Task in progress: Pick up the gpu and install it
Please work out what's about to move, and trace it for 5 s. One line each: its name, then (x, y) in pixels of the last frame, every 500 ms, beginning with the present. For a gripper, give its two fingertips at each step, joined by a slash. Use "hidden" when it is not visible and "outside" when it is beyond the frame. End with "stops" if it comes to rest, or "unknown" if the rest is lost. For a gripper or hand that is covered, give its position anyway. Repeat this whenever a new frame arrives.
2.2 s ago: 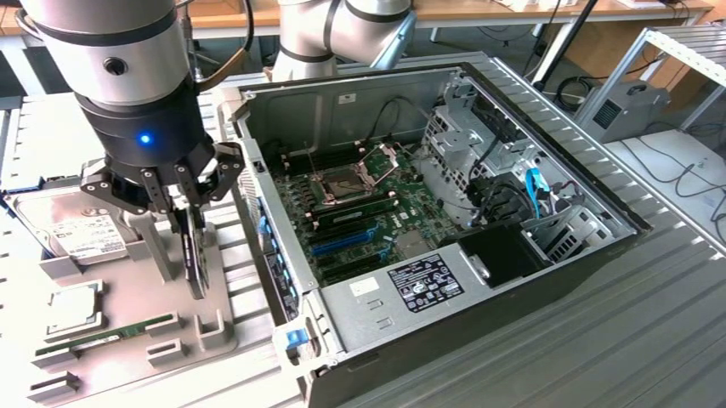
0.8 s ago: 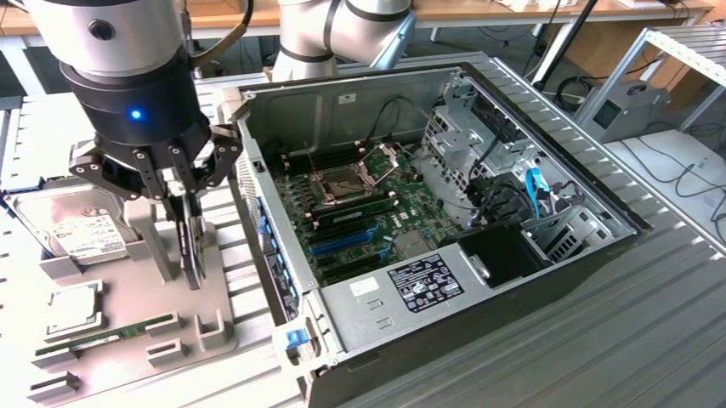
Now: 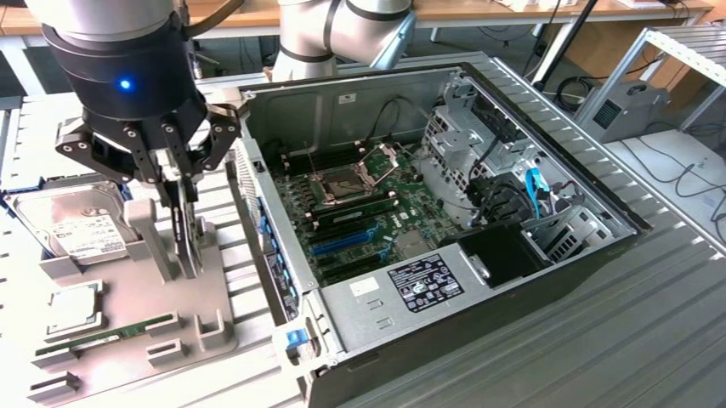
graphics card: (181, 216) (181, 214) (180, 213) (180, 211) (179, 208) (178, 206) stops
gripper: (191, 198)/(173, 202) (191, 196)/(172, 199) (190, 195)/(172, 198) (190, 193)/(171, 196) (189, 191)/(170, 194) (188, 188)/(169, 192) stops

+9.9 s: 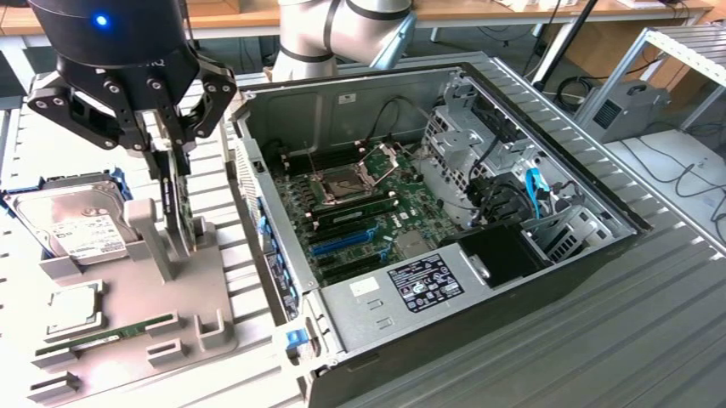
graphics card: (172, 189) (172, 188) (172, 187) (171, 186) (171, 185) (171, 183) (170, 182) (170, 180) (169, 178) stops
gripper: (183, 170)/(163, 173) (182, 169)/(162, 172) (182, 168)/(162, 171) (182, 167)/(162, 170) (181, 166)/(161, 169) (181, 165)/(161, 168) (180, 163)/(160, 166) (180, 160)/(159, 164) (179, 158)/(158, 161) stops

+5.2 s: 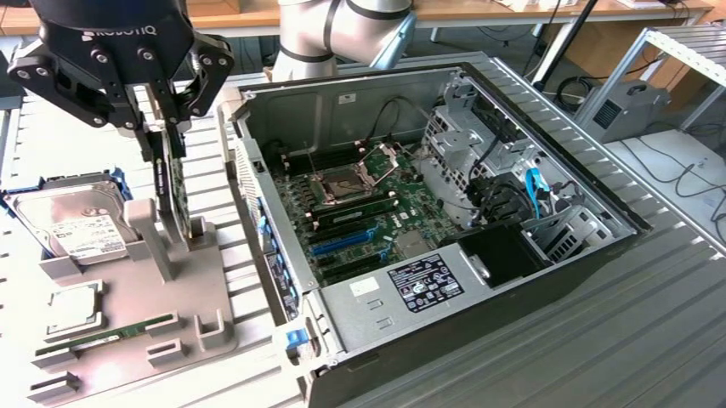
graphics card: (167, 173) (167, 173) (170, 173) (177, 171) (182, 170) (187, 168) (191, 167) (195, 166) (199, 165) (203, 164) (208, 163)
gripper: (178, 153)/(156, 156) (178, 152)/(156, 156) (180, 152)/(159, 155) (186, 151)/(165, 154) (190, 150)/(170, 153) (195, 150)/(175, 153) (199, 149)/(179, 152) (203, 148)/(182, 151) (206, 148)/(186, 151) (210, 147)/(190, 150) (214, 146)/(194, 149)

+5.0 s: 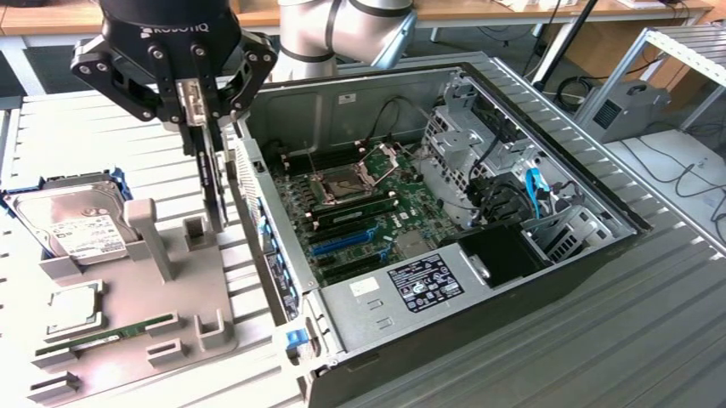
graphics card: (208, 163) (212, 162) (217, 161) (222, 160) (228, 159) (233, 158) (238, 157) (242, 156) (246, 155) (250, 154) (254, 154)
gripper: (214, 146)/(194, 149) (219, 145)/(200, 148) (224, 144)/(204, 147) (229, 144)/(209, 146) (234, 143)/(215, 145) (239, 142)/(220, 145) (243, 141)/(224, 144) (248, 140)/(230, 143) (252, 140)/(233, 142) (257, 139)/(238, 141) (261, 138)/(242, 141)

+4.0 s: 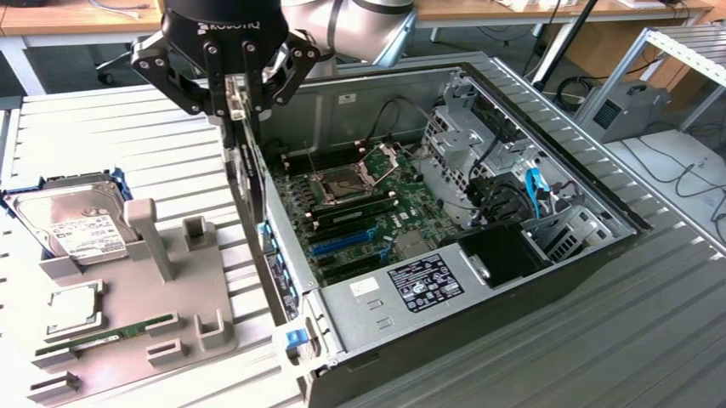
graphics card: (246, 155) (250, 154) (254, 154) (258, 153) (262, 152) (265, 151) (267, 151) (269, 150) (272, 149) (277, 149) (282, 148)
gripper: (252, 140)/(233, 142) (257, 139)/(238, 141) (261, 138)/(242, 141) (264, 137)/(246, 140) (268, 137)/(249, 139) (270, 136)/(252, 139) (273, 136)/(255, 138) (275, 135)/(257, 138) (277, 135)/(259, 138) (281, 134)/(264, 137) (287, 133)/(269, 136)

